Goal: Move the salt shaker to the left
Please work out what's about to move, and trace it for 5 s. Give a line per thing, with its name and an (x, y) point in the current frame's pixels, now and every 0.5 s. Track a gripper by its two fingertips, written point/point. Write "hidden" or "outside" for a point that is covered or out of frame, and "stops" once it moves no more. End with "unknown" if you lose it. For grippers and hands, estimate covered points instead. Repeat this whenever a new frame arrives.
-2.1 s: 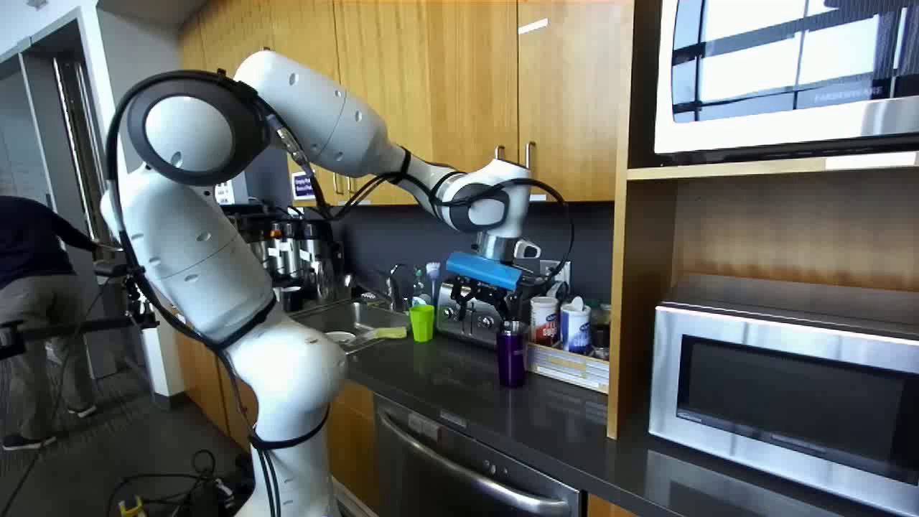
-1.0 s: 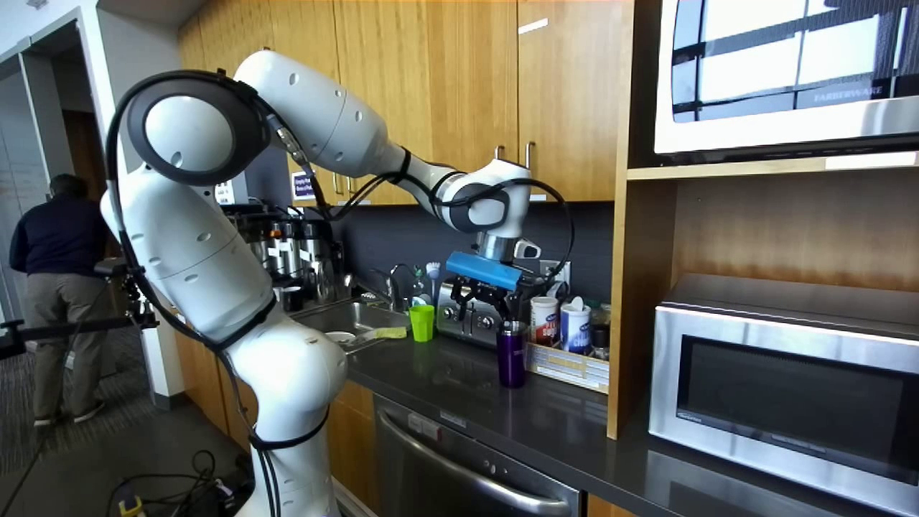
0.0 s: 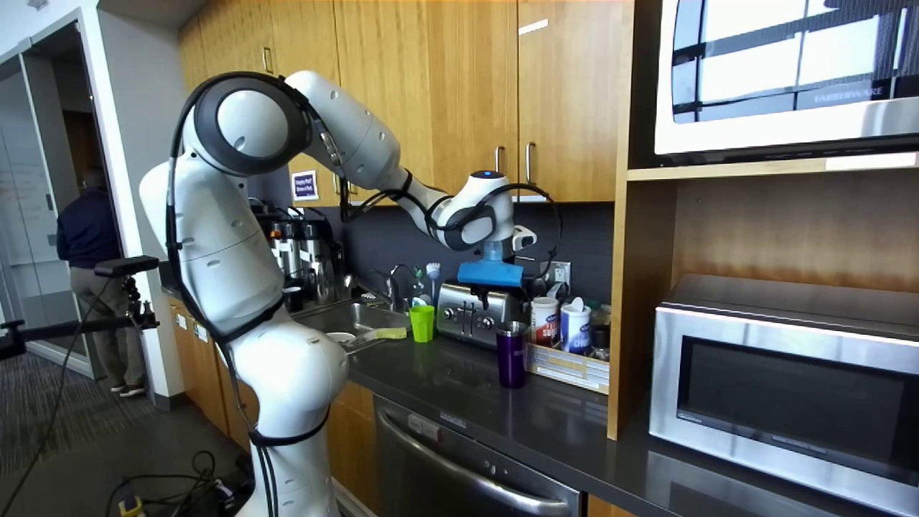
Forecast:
gripper: (521, 312)/(487, 308) (551, 310)/(517, 309) (572, 307)/(538, 307) (584, 309)/(550, 310) (606, 313)/(571, 315) (604, 320)/(569, 322) (601, 324)/(567, 324) (608, 328)/(573, 331) (613, 316)/(579, 322) stops

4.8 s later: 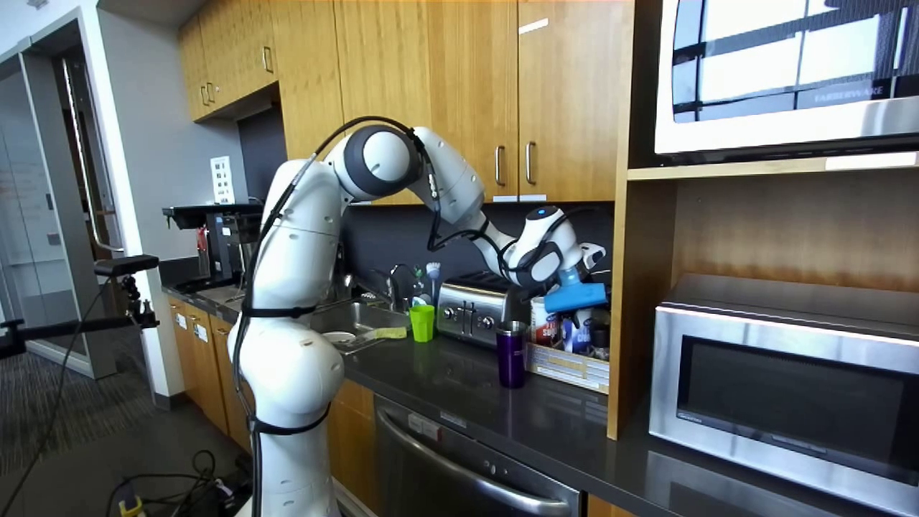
clear salt shaker with black top: (600, 352) (600, 352) (600, 352) (600, 352) (599, 349) (598, 344) (596, 336) (592, 324) (583, 316) (566, 313) (547, 312)
gripper: (613, 320)/(579, 326) (615, 325)/(581, 330) (617, 331)/(582, 337) (611, 337)/(587, 340) (611, 334)/(587, 336) (610, 329)/(586, 331) (609, 318)/(585, 321) (604, 309)/(581, 311) (595, 291)/(571, 294) (577, 292)/(552, 293) (560, 293)/(535, 295)

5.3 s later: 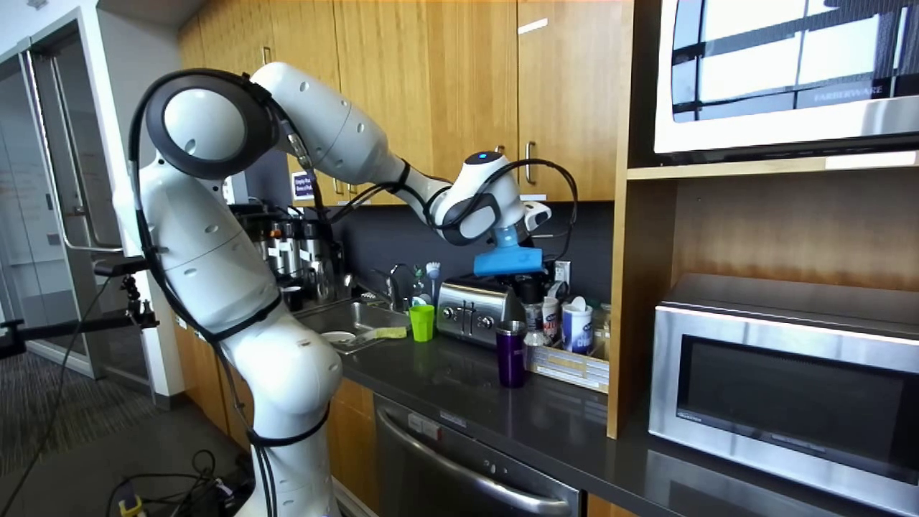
clear salt shaker with black top: (533, 312) (511, 302) (488, 291) (463, 291) (439, 293) (431, 302) (433, 311) (438, 319) (444, 326) (445, 330) (446, 334)
gripper: (545, 294)/(520, 295) (528, 278)/(503, 280) (502, 269)/(477, 271) (475, 272)/(451, 274) (450, 275)/(428, 276) (440, 284)/(419, 286) (442, 295)/(422, 298) (447, 304)/(428, 307) (452, 311)/(433, 313) (455, 322)/(436, 324) (457, 322)/(437, 324)

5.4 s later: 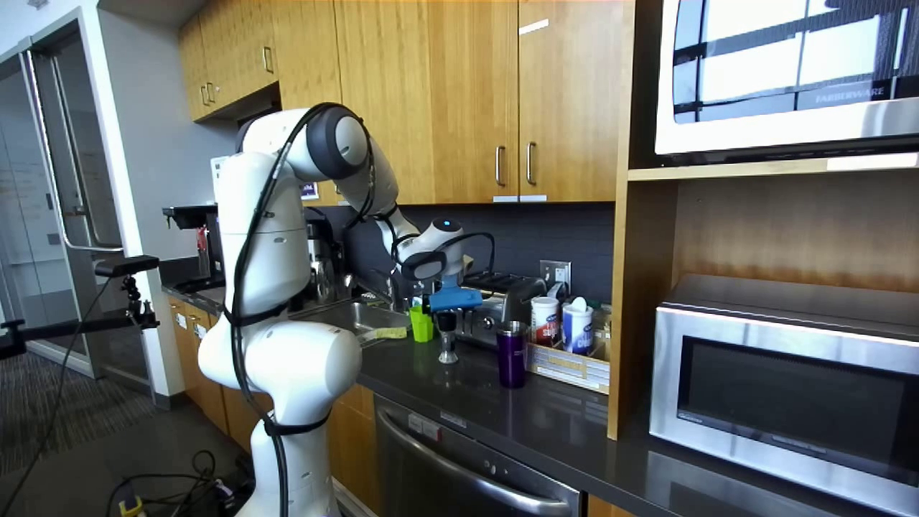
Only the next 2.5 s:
gripper: (461, 316)/(434, 320) (468, 306)/(440, 312) (482, 300)/(452, 306) (492, 301)/(461, 303) (492, 309)/(460, 306) (487, 327)/(454, 318)

